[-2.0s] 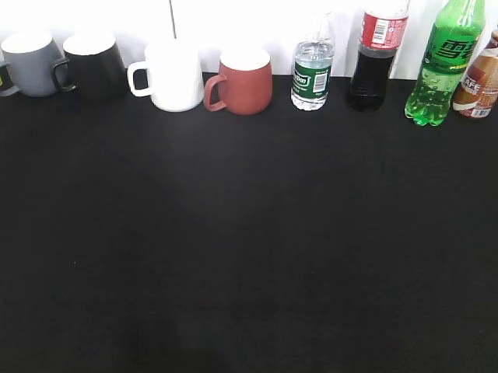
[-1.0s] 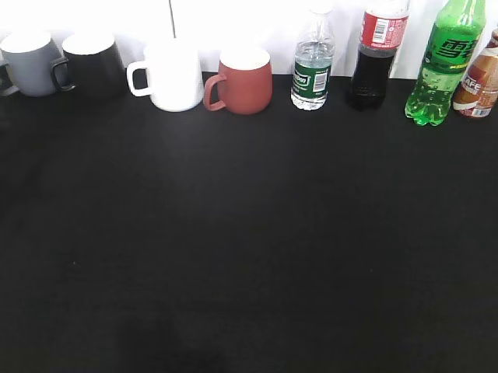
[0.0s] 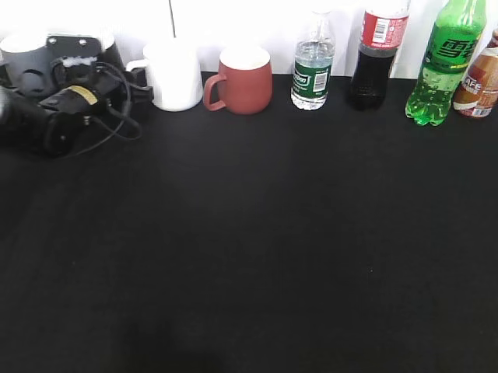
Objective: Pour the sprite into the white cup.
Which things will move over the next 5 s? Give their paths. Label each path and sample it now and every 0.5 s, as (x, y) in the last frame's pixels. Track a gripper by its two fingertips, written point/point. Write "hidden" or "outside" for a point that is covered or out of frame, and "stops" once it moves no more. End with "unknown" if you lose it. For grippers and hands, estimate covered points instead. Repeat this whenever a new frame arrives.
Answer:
white mug: (171, 75) (169, 76) (150, 68) (132, 71) (131, 69) (131, 68) (131, 69) (143, 72) (203, 105) (240, 137) (238, 156)
green Sprite bottle: (446, 60) (446, 60) (446, 60) (446, 60) (446, 60) (446, 60) (446, 58) (461, 53) (418, 46) (378, 48) (364, 58)
robot's left gripper: (123, 76)/(141, 77) (138, 70)/(141, 70) (102, 19)/(104, 19) (86, 38)/(89, 39) (87, 38)/(89, 39) (87, 39)/(90, 39) (88, 39)/(91, 39) (103, 42)/(106, 43) (204, 60)/(206, 61) (214, 84)/(217, 86) (215, 108)/(217, 110)
robot's right gripper: outside outside outside outside (439, 84)/(483, 83) (414, 88)/(457, 88) (412, 84)/(444, 84) (433, 56)/(460, 56) (396, 60)/(427, 45) (387, 76)/(405, 41) (396, 62)/(407, 26)

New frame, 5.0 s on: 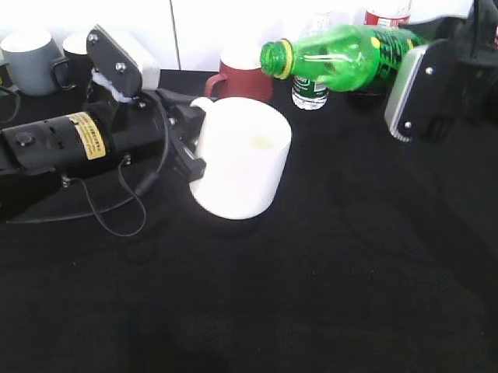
white mug: (238, 156) (237, 155) (237, 155) (237, 156) (237, 159) (236, 160) (235, 160) (224, 139) (160, 86) (168, 71) (175, 74)
green Sprite bottle: (364, 58) (361, 59) (361, 66) (360, 63) (359, 63) (359, 63) (365, 56) (405, 25) (424, 32) (441, 30) (439, 32)
robot's left gripper: (215, 108)/(217, 110) (213, 107)/(215, 109) (212, 108)/(214, 110) (212, 109)/(214, 110) (212, 110)/(214, 112) (212, 111)/(214, 113) (211, 114)/(213, 116) (198, 87)/(200, 89) (104, 46)/(106, 46) (135, 52)/(137, 52) (141, 66)/(156, 67)
robot's right gripper: (395, 65)/(407, 29) (394, 58)/(401, 22) (393, 61)/(398, 26) (392, 57)/(397, 21) (391, 57)/(395, 21) (390, 56)/(394, 20) (390, 56)/(395, 19) (380, 37)/(411, 23) (386, 27)/(416, 17) (404, 33)/(434, 33) (405, 25)/(435, 24)

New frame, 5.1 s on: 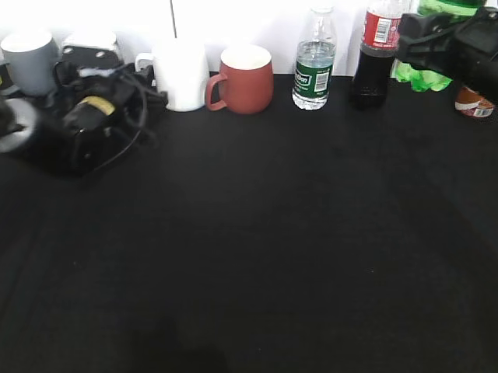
green Sprite bottle: (438, 33) (445, 50) (444, 58) (439, 59) stops
robot's left gripper: (135, 70)/(151, 72) (42, 25)/(65, 27) (35, 20)/(59, 21) (39, 30)/(62, 31) outside/(18, 166) outside stops
robot's right gripper: (408, 24)/(438, 24) (443, 45)/(471, 47) (414, 72)/(440, 73) (411, 93)/(449, 93) outside outside stops

